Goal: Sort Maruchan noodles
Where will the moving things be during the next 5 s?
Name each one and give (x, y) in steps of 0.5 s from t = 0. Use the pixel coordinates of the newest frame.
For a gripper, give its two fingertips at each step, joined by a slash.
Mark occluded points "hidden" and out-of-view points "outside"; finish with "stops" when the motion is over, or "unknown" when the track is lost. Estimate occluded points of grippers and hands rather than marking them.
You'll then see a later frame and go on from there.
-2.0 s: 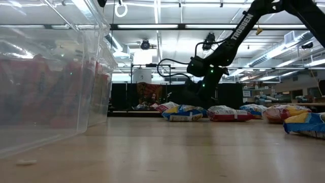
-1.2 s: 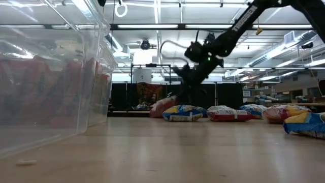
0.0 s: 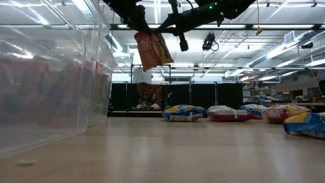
red ramen packet: (153, 50) (153, 47) (152, 45) (114, 42) (67, 61) (61, 74) (57, 84) (56, 89) stops
robot's left gripper: (147, 33)/(151, 34) (150, 34)/(152, 34) (150, 33)/(150, 33) (113, 30)/(113, 30) (75, 44)/(75, 44) (76, 84)/(76, 84) (71, 87)/(70, 88) (84, 65)/(82, 65) (113, 29)/(112, 25) (120, 13)/(118, 8) (122, 8)/(121, 2)
robot's right gripper: (155, 32)/(155, 32) (154, 27)/(154, 27) (152, 16)/(154, 25) outside/(168, 2) outside/(169, 3) outside/(169, 2) outside/(170, 5) (172, 10)/(176, 23) (217, 71)/(215, 75) (246, 109)/(249, 109) (240, 115)/(242, 115)

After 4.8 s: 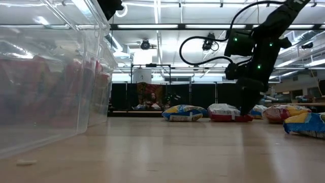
red roast beef ramen packet: (229, 113) (222, 110) (205, 68) (213, 55) (211, 55) (213, 48) (199, 42) (139, 51) (86, 70) (70, 78) (70, 85)
robot's left gripper: (122, 8)/(120, 3) (126, 5)/(124, 0) (152, 5)/(151, 4) (179, 24)/(175, 21) (191, 41)/(188, 40) (192, 36)/(190, 35) (188, 34)/(188, 34) (140, 32)/(140, 32) (94, 39)/(94, 39) (71, 62)/(71, 62) (78, 74)/(78, 74)
robot's right gripper: (242, 115)/(244, 114) (227, 103)/(228, 103) (202, 42)/(202, 42) (204, 27)/(204, 27) (204, 25)/(204, 25) (201, 21)/(201, 21) (201, 11)/(202, 19) outside/(199, 5) (192, 11)/(195, 19) (189, 16)/(192, 25) (188, 15)/(190, 23)

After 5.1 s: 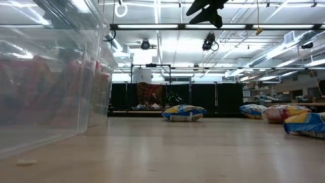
red and white ramen packet: (286, 114) (286, 114) (286, 114) (278, 114) (241, 113) (224, 113) (222, 113) (218, 113) (210, 113) (199, 112) (194, 113)
blue soy sauce ramen packet: (184, 113) (184, 113) (184, 113) (184, 113) (184, 113) (184, 113) (182, 113) (178, 113) (174, 113) (169, 113) (166, 113)
robot's left gripper: (78, 79)/(78, 79) (73, 81)/(73, 82) (78, 59)/(77, 59) (110, 23)/(109, 17) (111, 12)/(108, 5) (116, 6)/outside (115, 2)/outside outside outside outside outside
robot's right gripper: (187, 15)/(190, 23) (191, 21)/(194, 29) (217, 43)/(221, 49) (274, 84)/(291, 83) (247, 104)/(268, 110) (220, 88)/(236, 96) (226, 103)/(243, 117) (222, 100)/(234, 116) (216, 101)/(225, 114) (207, 103)/(220, 117) (205, 100)/(220, 113)

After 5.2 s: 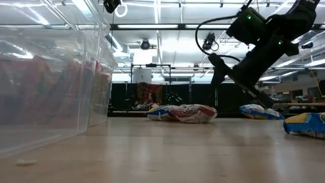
red and white ramen packet: (193, 113) (182, 113) (169, 106) (163, 95) (163, 66) (168, 28) (167, 29) (169, 28) (168, 22) (159, 21) (128, 35)
robot's left gripper: outside outside outside outside outside (151, 2)/(145, 12) (161, 5)/(153, 18) (162, 8)/(154, 21) (169, 14)/(161, 27) (168, 15)/(163, 23) (109, 39)/(104, 42)
robot's right gripper: (206, 98)/(219, 112) (187, 104)/(196, 119) (178, 107)/(186, 119) (179, 110)/(181, 113) (174, 53)/(174, 55) (177, 36)/(177, 38) (177, 36)/(177, 38) (177, 34)/(177, 36) (176, 30)/(176, 33) (178, 27)/(178, 36) (183, 21)/(183, 34)

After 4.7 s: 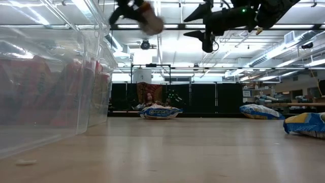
red and white ramen packet: (150, 19) (109, 50) (75, 76) (79, 89) (79, 96) stops
blue soy sauce ramen packet: (160, 112) (160, 112) (160, 112) (160, 112) (160, 112) (160, 112) (159, 112) (157, 112) (154, 112) (156, 106) (163, 91)
robot's left gripper: (154, 15)/(150, 21) (88, 53)/(84, 54) (86, 78)/(82, 80) (81, 93)/(78, 96) (83, 83)/(79, 87) (103, 39)/(106, 34) outside outside outside outside outside
robot's right gripper: (184, 22)/(183, 34) (181, 26)/(183, 40) (179, 22)/(181, 36) (179, 24)/(181, 38) (177, 23)/(180, 38) (175, 73)/(185, 80) (164, 105)/(172, 114) (163, 109)/(170, 116) (166, 106)/(172, 114) (168, 112)/(172, 117) (174, 112)/(174, 112)

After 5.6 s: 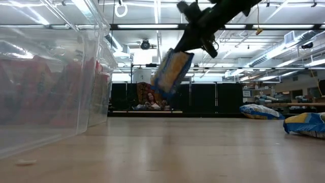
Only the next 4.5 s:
blue soy sauce ramen packet: (172, 73) (175, 60) (181, 63) (186, 61) hidden hidden hidden hidden hidden (30, 84)
robot's left gripper: outside (157, 32)/(158, 16) (181, 51)/(182, 33) (185, 49)/(186, 44) (181, 31)/(181, 30) outside outside outside (17, 46)/(15, 46) (27, 38)/(20, 37)
robot's right gripper: (175, 53)/(175, 53) (183, 32)/(183, 32) (189, 39)/(189, 39) (188, 37)/(188, 37) outside/(186, 3) outside outside outside outside outside

